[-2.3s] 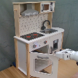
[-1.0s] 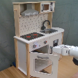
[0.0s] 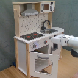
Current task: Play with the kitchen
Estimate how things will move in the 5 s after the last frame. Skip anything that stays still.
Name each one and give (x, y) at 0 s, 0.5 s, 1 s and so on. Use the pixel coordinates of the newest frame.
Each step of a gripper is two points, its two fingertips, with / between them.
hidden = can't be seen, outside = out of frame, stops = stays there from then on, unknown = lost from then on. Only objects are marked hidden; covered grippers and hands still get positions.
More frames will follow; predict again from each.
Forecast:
gripper: (50, 37)/(54, 36) (51, 31)/(55, 29) (52, 25)/(56, 24) (51, 21)/(55, 20) (49, 19)/(53, 17) (48, 17)/(52, 15) (47, 14)/(51, 13) (47, 13)/(51, 12) (46, 11)/(51, 11) (45, 11)/(49, 10) (43, 10)/(48, 9)

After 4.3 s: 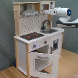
white toy microwave door: (47, 7) (47, 7) (47, 7) (47, 7) (47, 7) (48, 7) (48, 7) (49, 7) (49, 7) (50, 7) (51, 8)
gripper: (45, 11)/(50, 10) (44, 10)/(48, 10) (42, 10)/(46, 9) (40, 10)/(45, 10) (39, 10)/(44, 9) (42, 10)/(42, 10) (44, 9)/(44, 9) (45, 10)/(45, 10) (46, 10)/(46, 10) (48, 10)/(48, 10) (49, 10)/(49, 10)

